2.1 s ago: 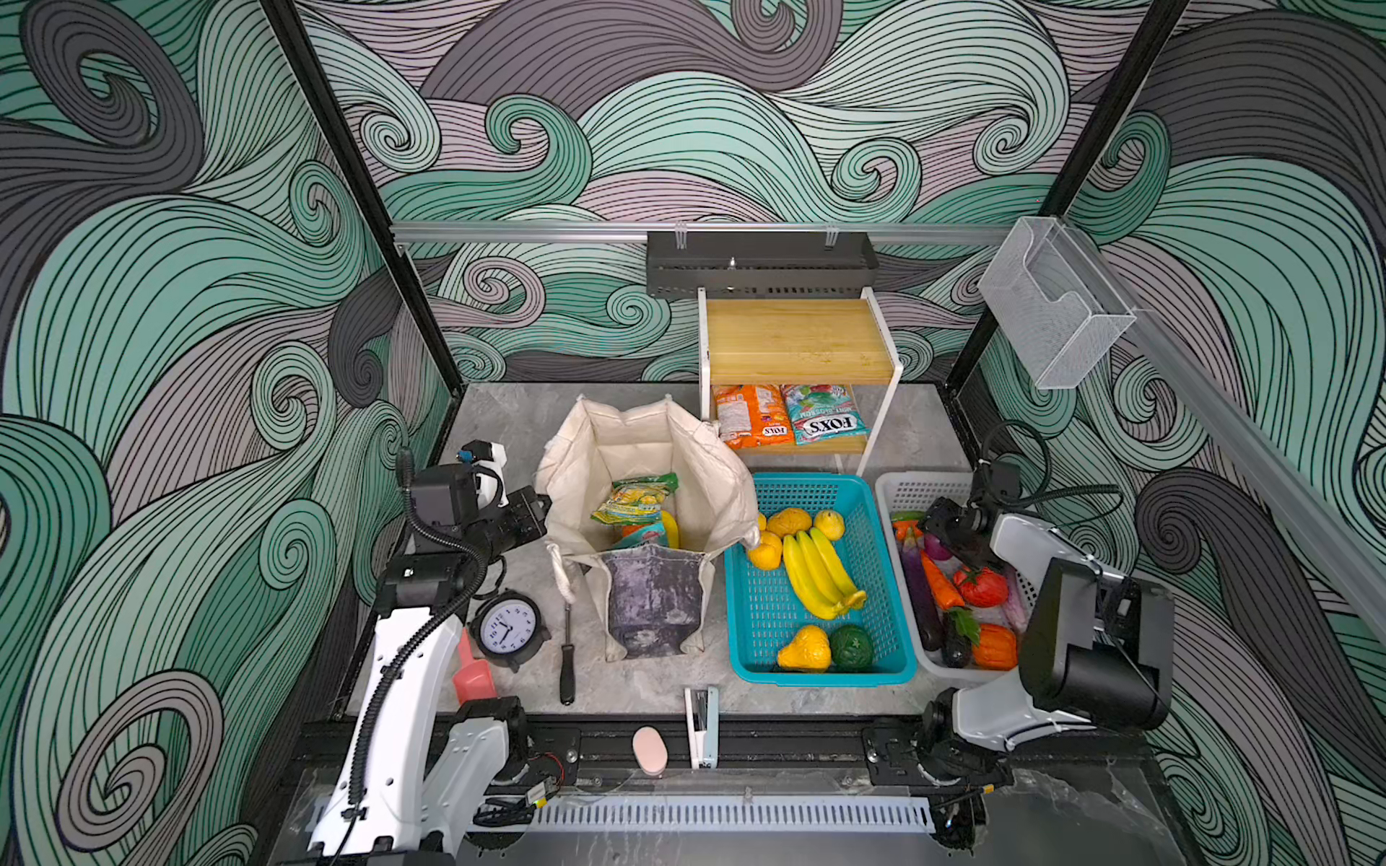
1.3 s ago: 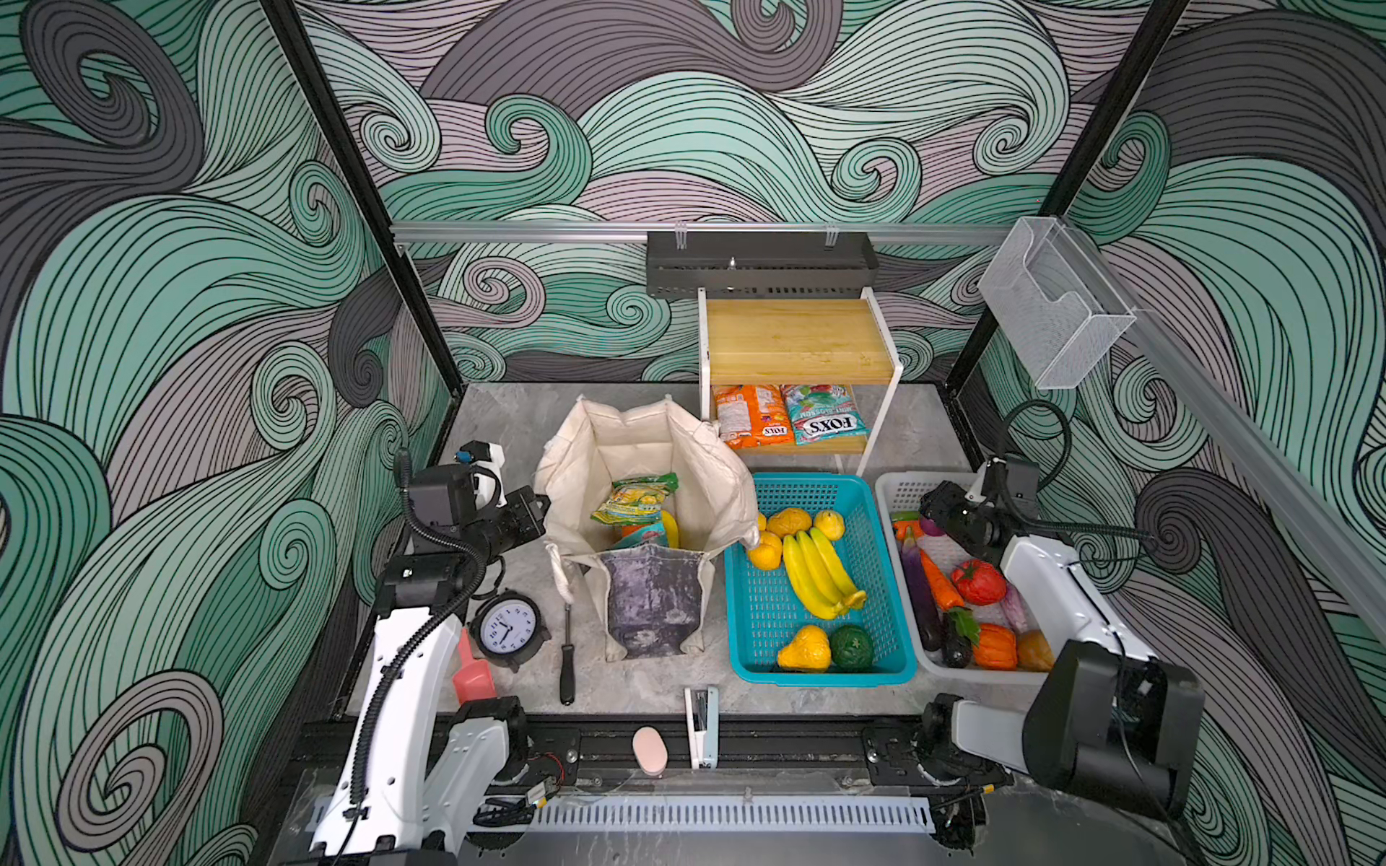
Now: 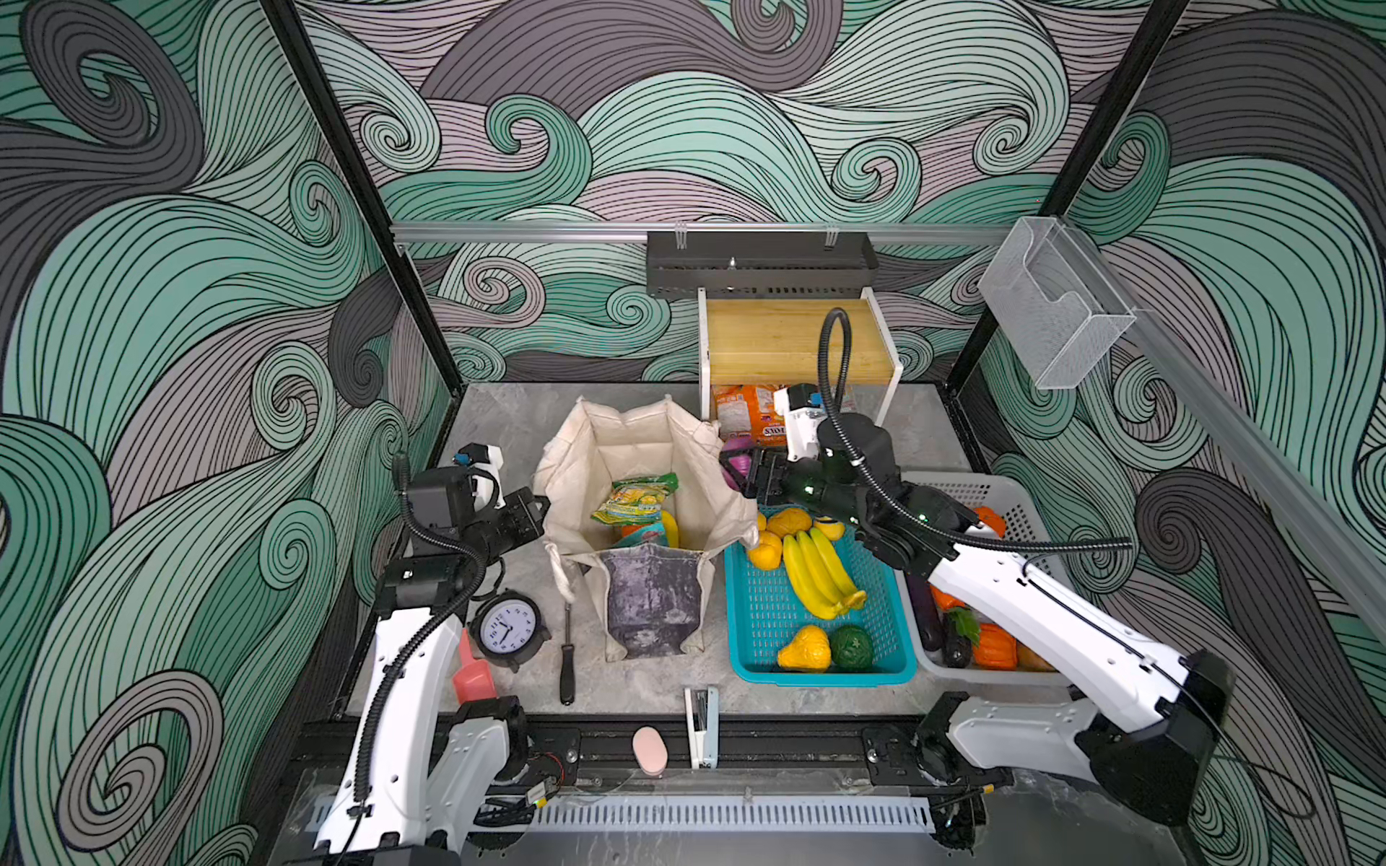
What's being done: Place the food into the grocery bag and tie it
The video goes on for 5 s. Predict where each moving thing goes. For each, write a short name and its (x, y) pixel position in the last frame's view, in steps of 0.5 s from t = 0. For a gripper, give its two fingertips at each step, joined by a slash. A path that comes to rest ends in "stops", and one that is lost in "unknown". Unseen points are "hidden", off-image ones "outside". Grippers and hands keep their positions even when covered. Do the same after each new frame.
purple onion: (738, 459) (635, 476) hidden hidden (616, 520) stops
robot's right gripper: (721, 457)/(749, 457) (622, 484)/(652, 470) (611, 523)/(639, 507) (620, 530)/(648, 512) (615, 540)/(659, 511) (622, 497)/(673, 464) (751, 482)/(811, 458) (902, 503)/(960, 518) (910, 538)/(940, 549) (910, 549)/(935, 561) (902, 542)/(926, 556)

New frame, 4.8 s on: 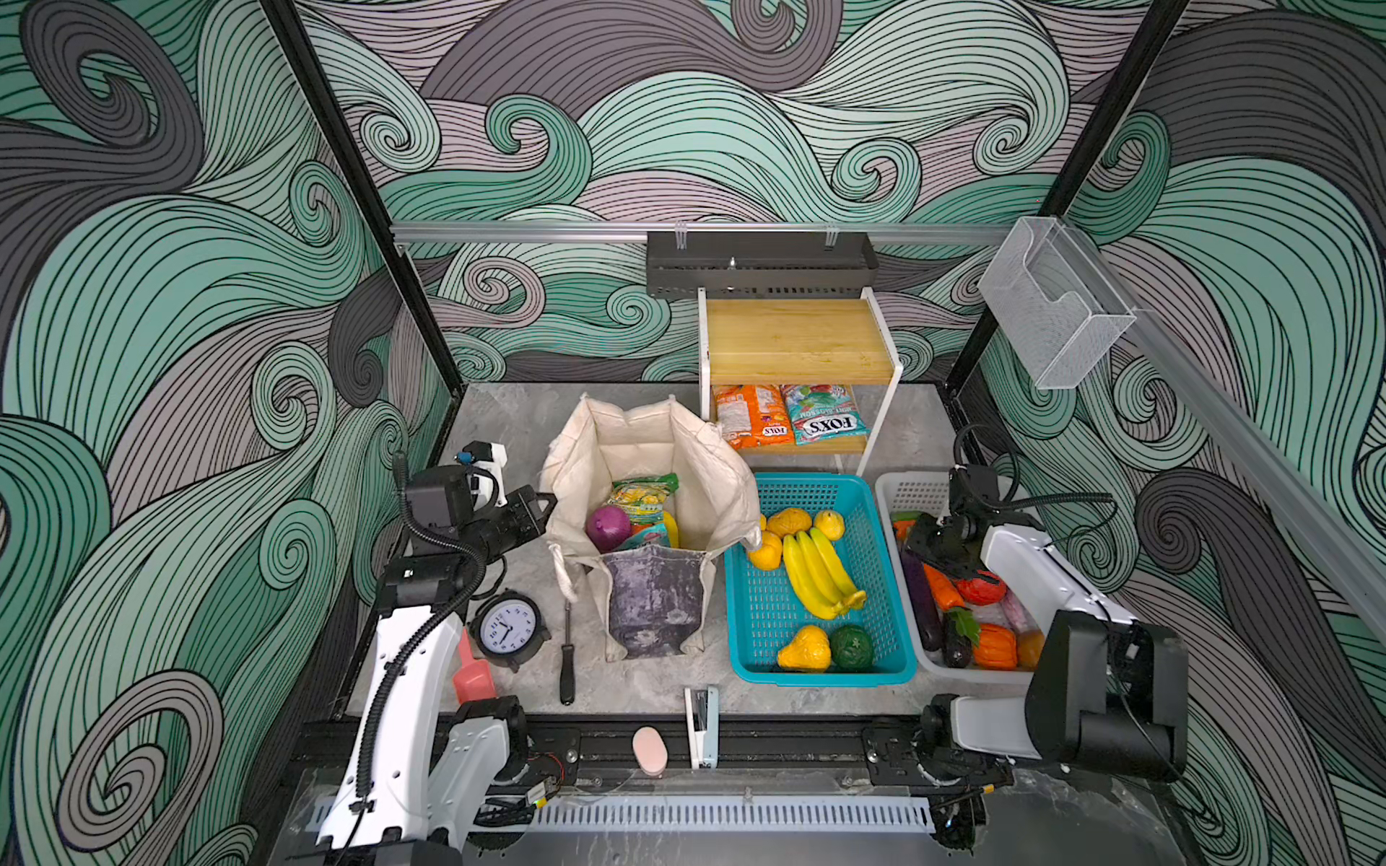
long purple eggplant: (920, 593) (921, 593) (922, 592) (923, 590) (936, 578) (948, 559) (899, 509) (780, 487) (678, 478) (663, 510) hidden
robot's right gripper: (908, 545)/(932, 558) (902, 545)/(925, 559) (901, 548)/(920, 560) (918, 542)/(927, 547) (941, 522)/(951, 528) (961, 493)/(970, 498) (907, 434)/(917, 437) (746, 381)/(757, 380) (633, 415)/(643, 412) (624, 456)/(634, 452) (620, 494)/(632, 489)

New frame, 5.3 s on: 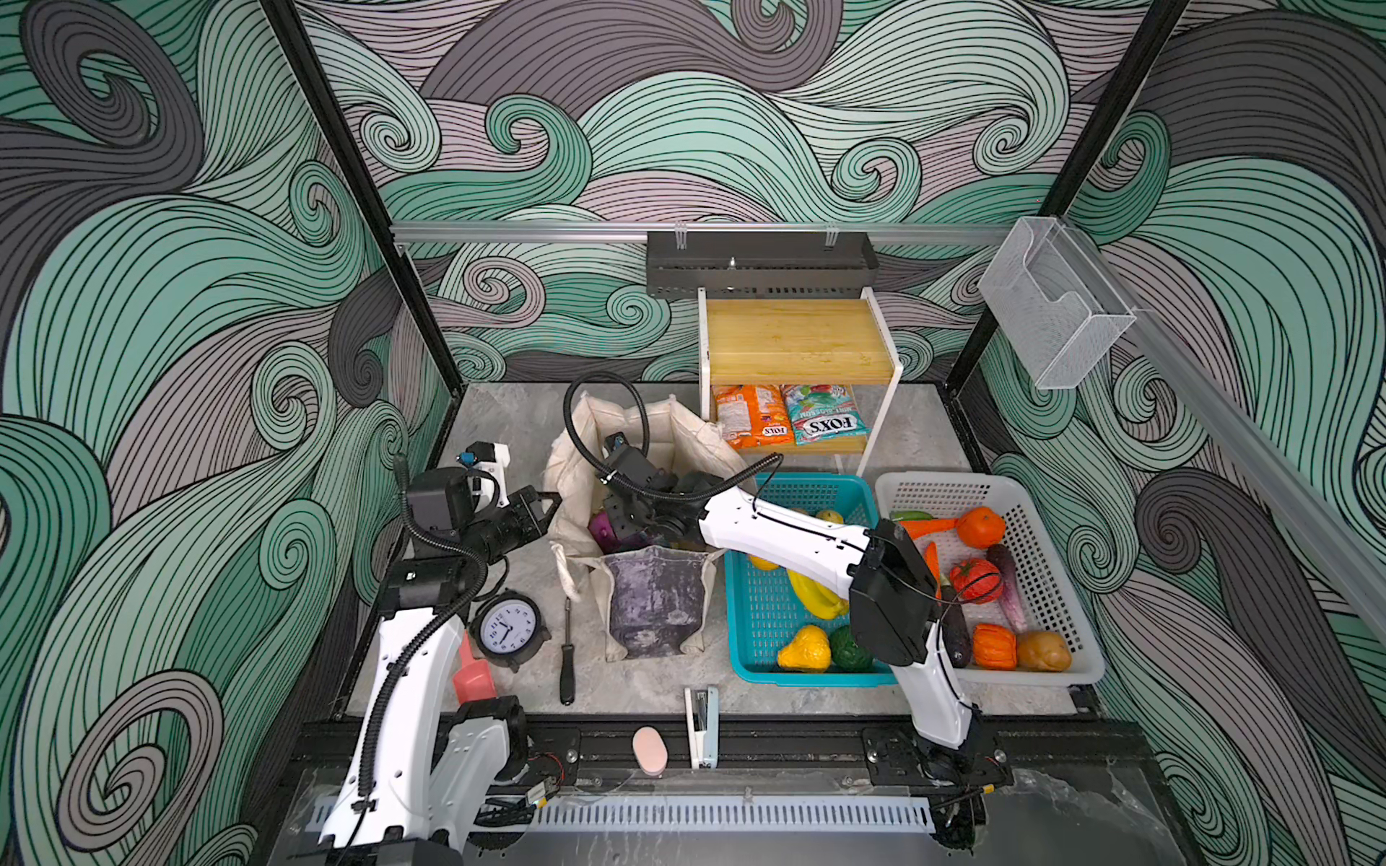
robot's left gripper: (558, 496)/(558, 496) (558, 496)/(558, 496) (558, 496)/(558, 496) (558, 497)/(558, 496) (552, 496)/(552, 496) (531, 486)/(531, 486) (540, 476)/(553, 469) (487, 465)/(533, 440) (484, 539)/(513, 505) (531, 543)/(539, 519) (510, 493)/(510, 492)
robot's right gripper: (617, 505)/(631, 499) (605, 517)/(633, 505) (592, 494)/(646, 472) (695, 464)/(746, 453) (731, 496)/(732, 495) (727, 479)/(728, 479) (709, 487)/(711, 486) (722, 491)/(723, 490) stops

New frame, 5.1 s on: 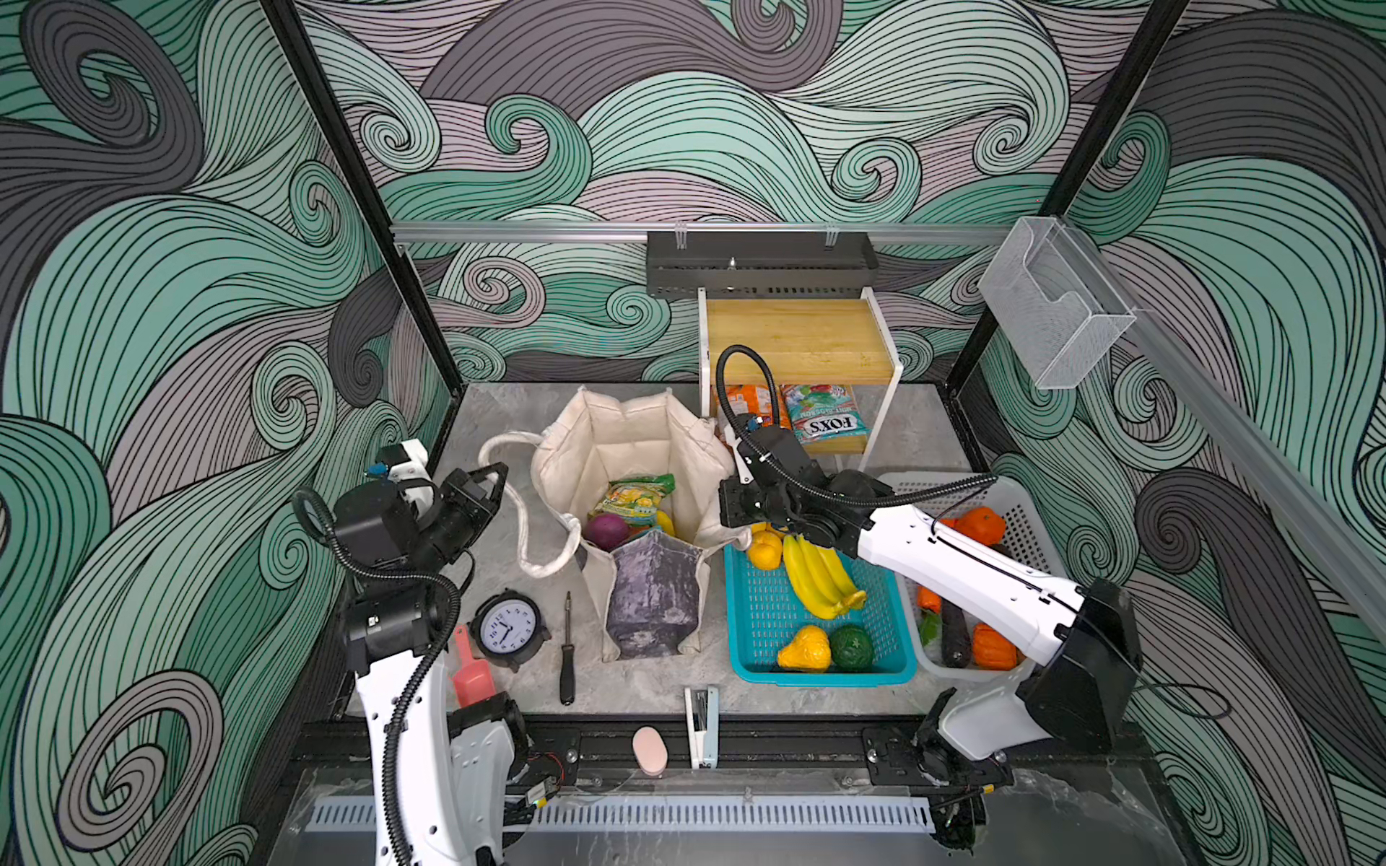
robot's left gripper: (502, 469)/(502, 468) (532, 443)/(536, 431) (524, 435)/(532, 415) (509, 446)/(526, 428) (493, 462)/(513, 449) (516, 439)/(521, 434) (515, 433)/(520, 428) (512, 437)/(517, 432) (514, 448)/(519, 443) stops
robot's right gripper: (721, 492)/(723, 492) (720, 493)/(721, 493) (719, 492)/(720, 492) (719, 491)/(720, 491) (719, 491)/(720, 491) (718, 491)/(720, 491) (758, 480)/(792, 484) (735, 525)/(766, 534) (691, 532)/(717, 544) (665, 528)/(686, 543) (668, 528)/(669, 529)

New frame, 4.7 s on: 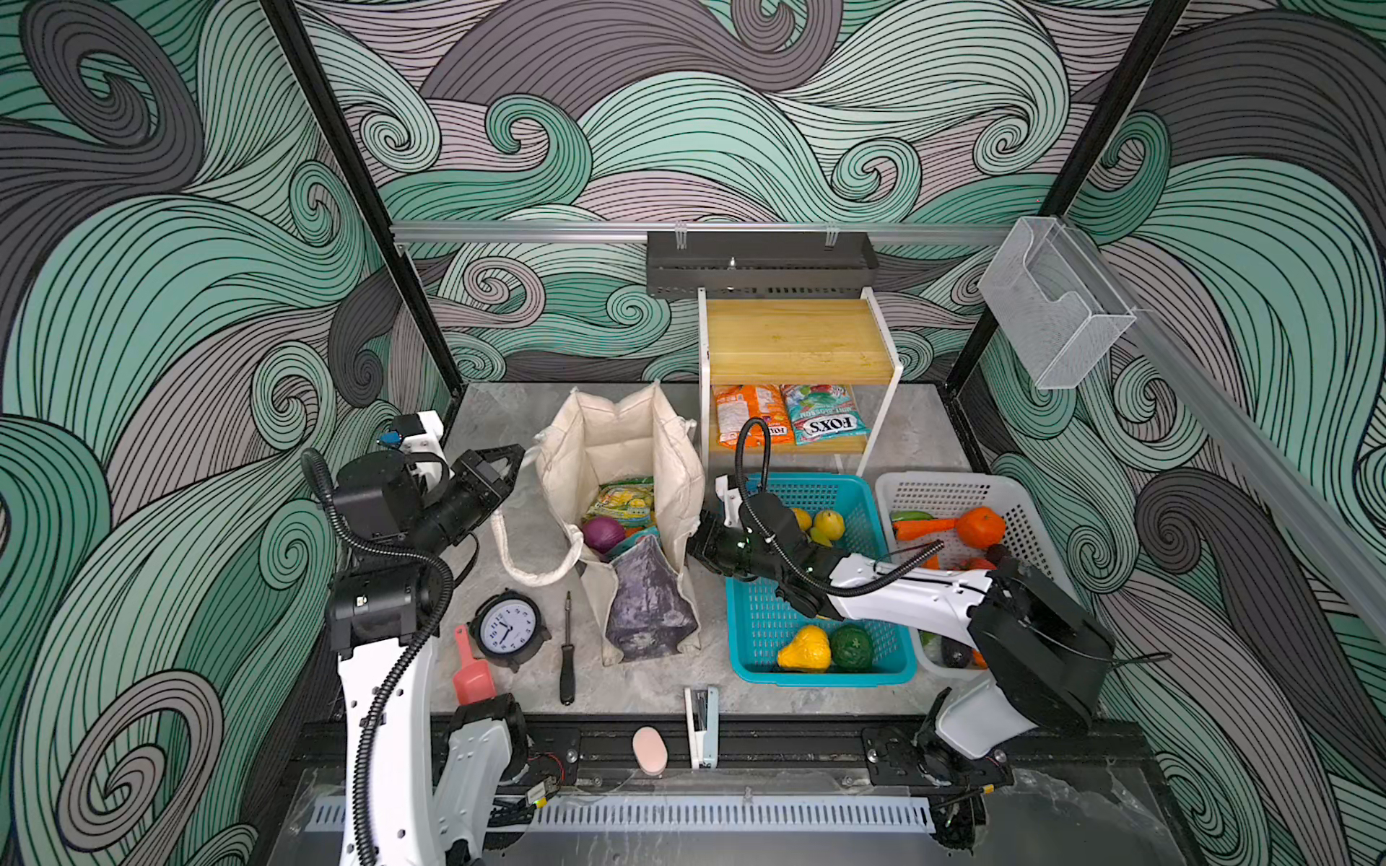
robot's left gripper: (517, 454)/(521, 448) (512, 458)/(517, 453) (502, 460)/(508, 455) (513, 448)/(518, 443) (551, 404)/(555, 399) (563, 382)/(567, 377) (582, 399)/(590, 392) (557, 399)/(566, 393) (561, 383)/(569, 376) (587, 385)/(595, 379) (599, 404)/(607, 399)
robot's right gripper: (663, 526)/(679, 539) (696, 519)/(698, 520) (738, 497)/(740, 497) (735, 471)/(737, 471) (756, 434)/(758, 433) (716, 454)/(718, 453) (658, 489)/(659, 487) (746, 434)/(748, 432) (691, 485)/(692, 483) (647, 509)/(647, 507) (606, 481)/(608, 479)

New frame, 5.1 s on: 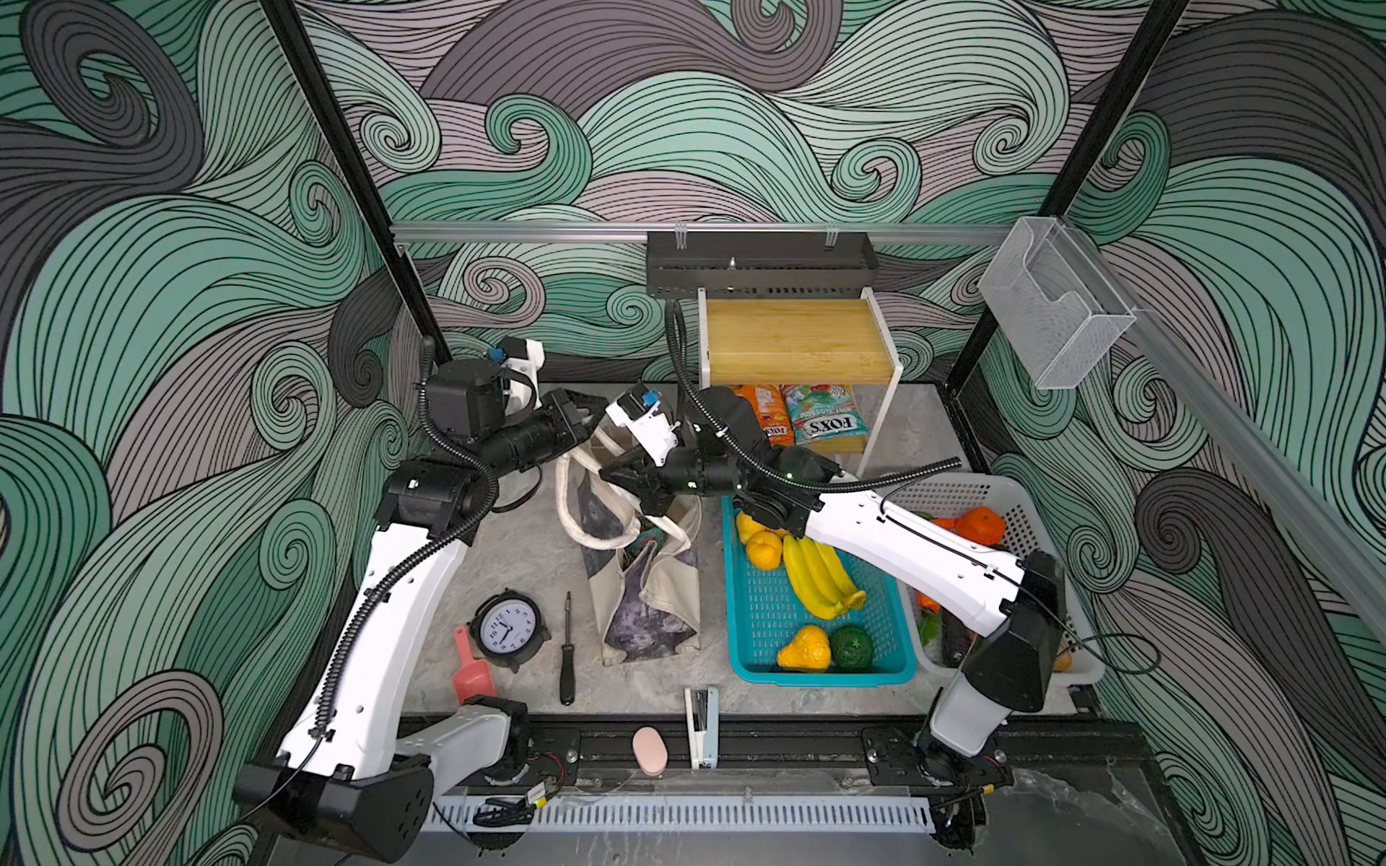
robot's left gripper: (599, 406)/(608, 401) (567, 404)/(604, 390) (511, 426)/(549, 400) (543, 427)/(553, 384) (568, 410)/(569, 409) (572, 408)/(572, 407) (574, 412)/(574, 411) (584, 426)/(584, 425) (585, 428)/(586, 427) (584, 429)/(584, 427) (567, 433)/(568, 432)
robot's right gripper: (603, 471)/(604, 469) (598, 442)/(600, 441) (604, 446)/(605, 445) (600, 464)/(601, 462) (604, 475)/(605, 473) (661, 456)/(678, 429) (634, 509)/(644, 476) (610, 541)/(611, 494) (597, 556)/(595, 501) (569, 532)/(569, 524) (626, 499)/(629, 495)

